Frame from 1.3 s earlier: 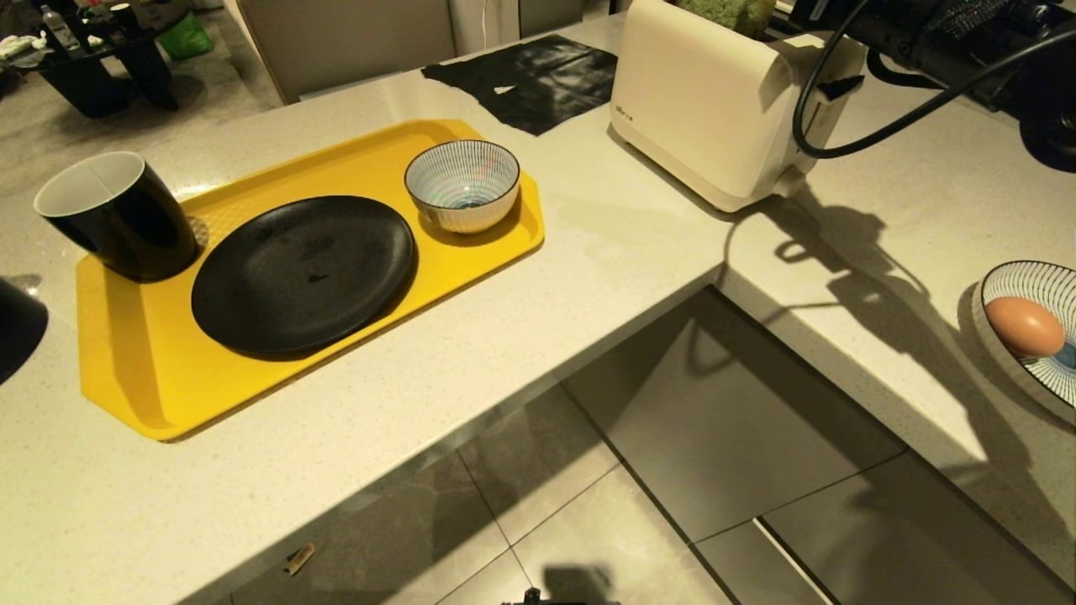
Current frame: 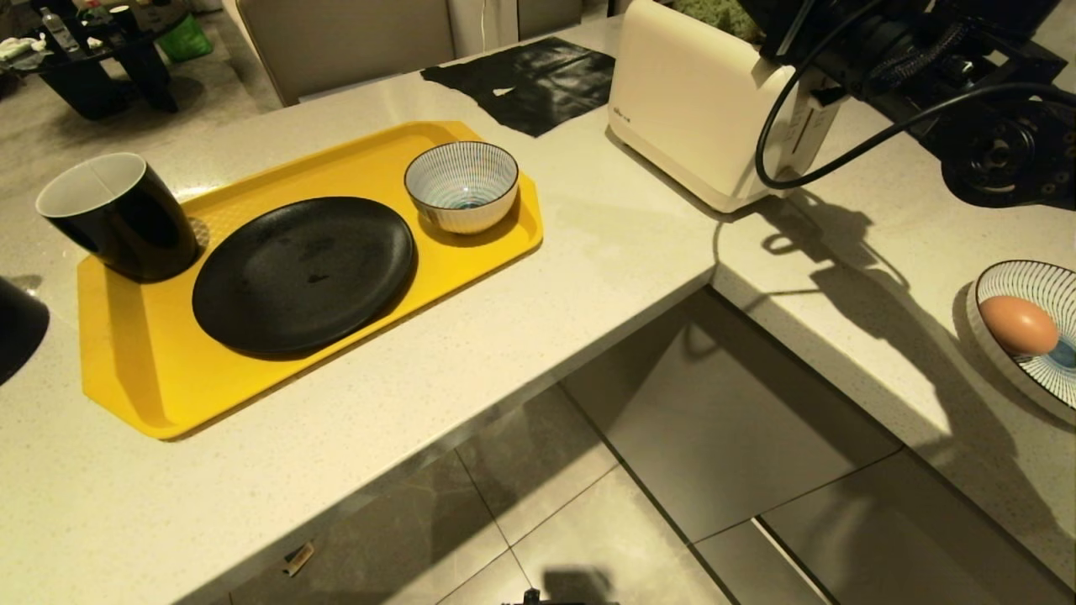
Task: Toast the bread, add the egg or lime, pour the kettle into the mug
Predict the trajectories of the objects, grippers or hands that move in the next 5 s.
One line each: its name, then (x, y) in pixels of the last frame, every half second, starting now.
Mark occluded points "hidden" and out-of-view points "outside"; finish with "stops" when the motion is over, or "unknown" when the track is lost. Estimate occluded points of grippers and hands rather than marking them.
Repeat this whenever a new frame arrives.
green bread slice: (718, 45) (723, 33) (728, 20) (745, 10) (811, 10) (878, 10) (966, 48) (976, 84) (985, 98) (998, 108) (1003, 110)
robot's right gripper: (746, 6) (746, 4) outside outside outside outside outside outside outside outside outside

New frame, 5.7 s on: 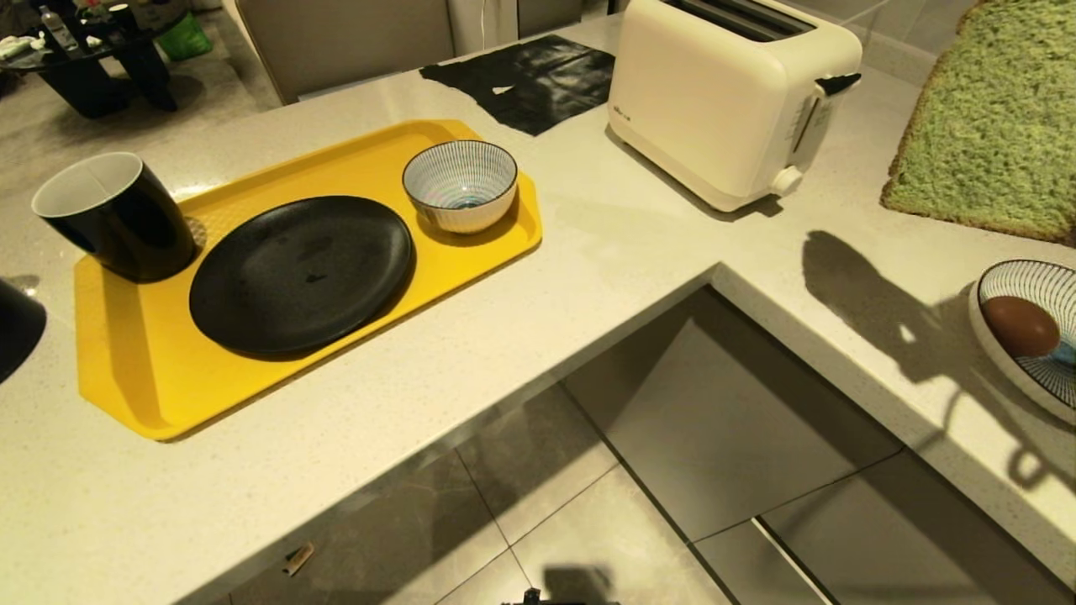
green bread slice: (1004, 111) (1002, 111) (995, 118) (969, 116) (848, 119) (737, 153) (698, 188) (694, 211) stops
robot's right gripper: outside outside outside outside (960, 3) (813, 56) (750, 130) (753, 164) (743, 172) (737, 171) (738, 190)

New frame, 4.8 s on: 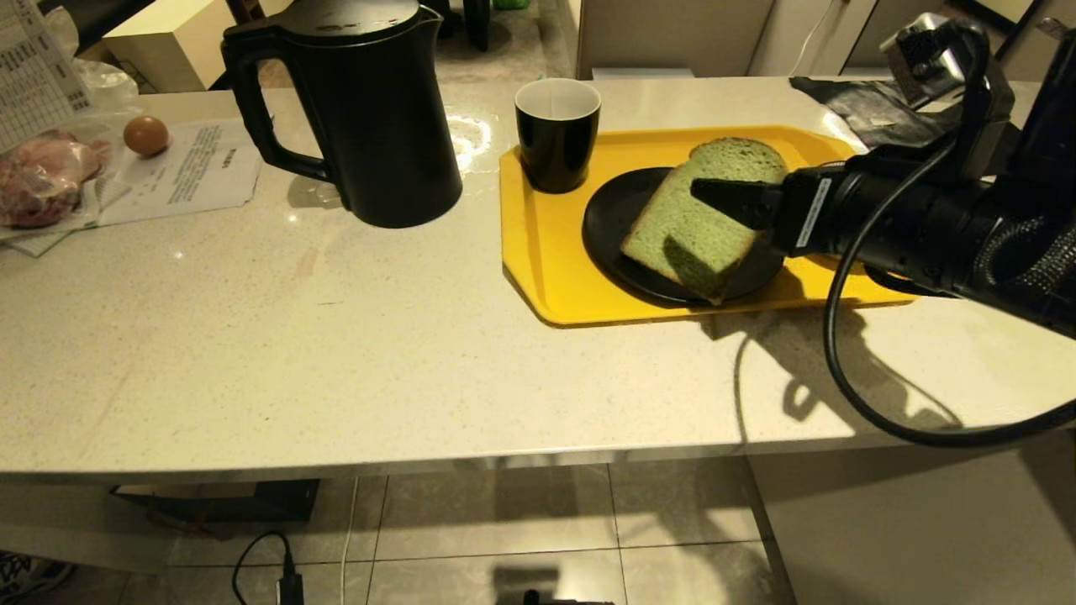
green bread slice: (703, 218) (697, 212) (694, 210) (691, 208) (689, 219) (688, 231) stops
robot's right gripper: (744, 179) (727, 183) (727, 179) (721, 187) (737, 152) (799, 92) (959, 78) outside outside outside outside

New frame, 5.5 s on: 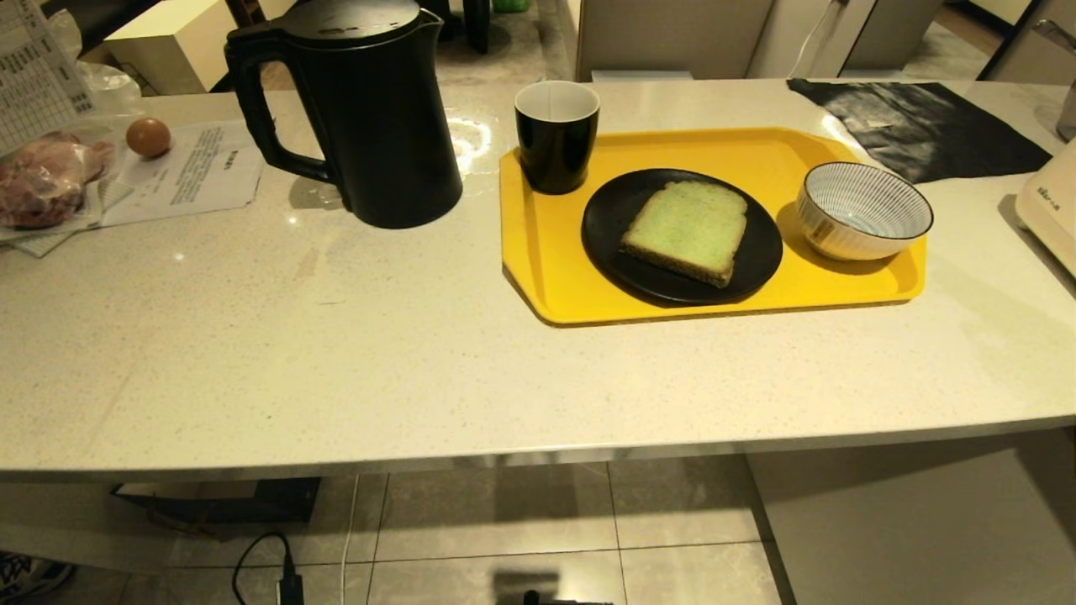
green bread slice: (684, 232) (684, 232) (684, 232) (635, 236) (488, 249) (342, 261) hidden hidden hidden hidden hidden
brown egg: hidden hidden hidden hidden hidden (997, 316) (909, 297) (778, 268) (646, 239) (629, 235) (629, 235)
robot's right gripper: outside outside outside outside outside outside outside outside outside outside (1004, 262)

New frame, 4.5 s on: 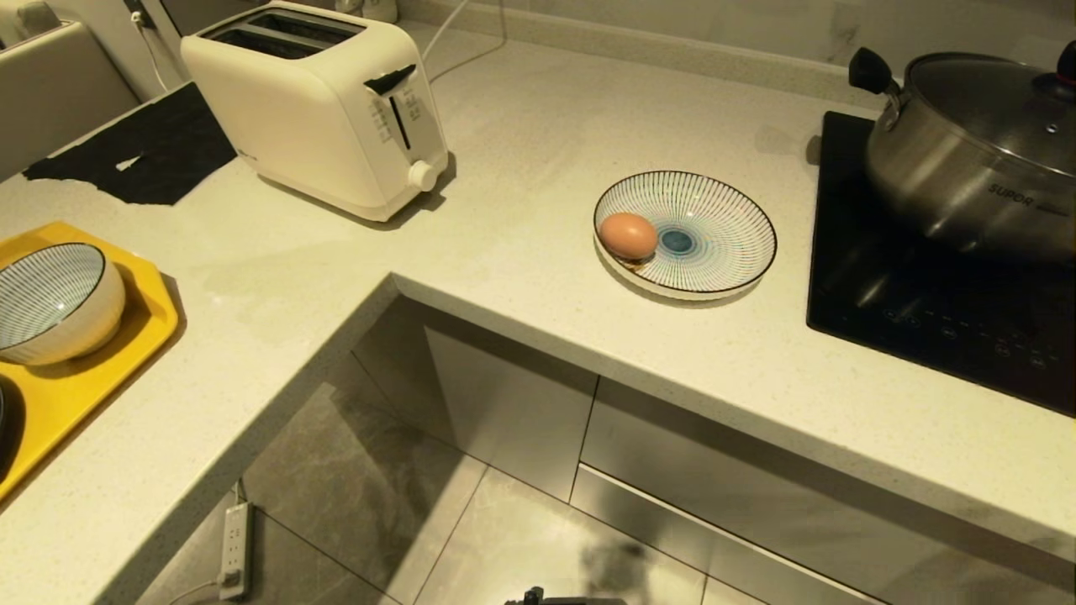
brown egg: (629, 235) (629, 235) (629, 235) (629, 235) (629, 235) (631, 234) (644, 229) (657, 223) (663, 219) (670, 196) (754, 138)
robot's right gripper: outside (987, 250) (834, 188) (758, 159) (679, 153) (651, 184) (646, 207) (648, 210) (650, 213) (654, 193) (716, 129)

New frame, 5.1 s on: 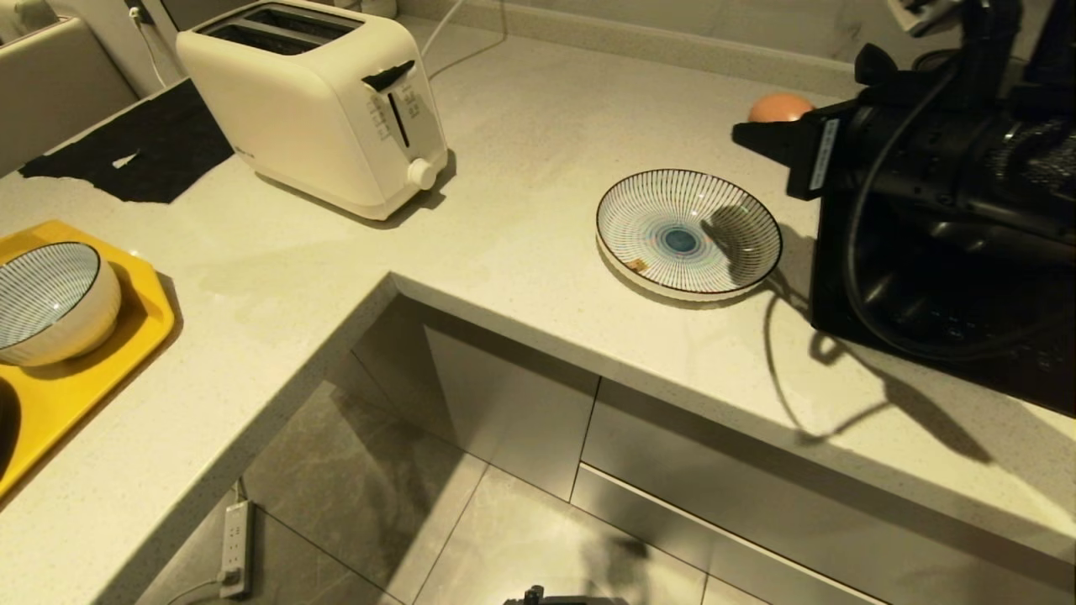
green bread slice: hidden hidden hidden hidden (165, 312) (382, 247) (568, 232) (684, 234) stops
brown egg: (782, 121) (1023, 162) hidden hidden hidden hidden hidden hidden (1004, 144) (890, 138) (862, 152)
robot's right gripper: (764, 120) (1023, 166) outside outside outside outside outside outside (985, 138) (853, 147) (842, 153)

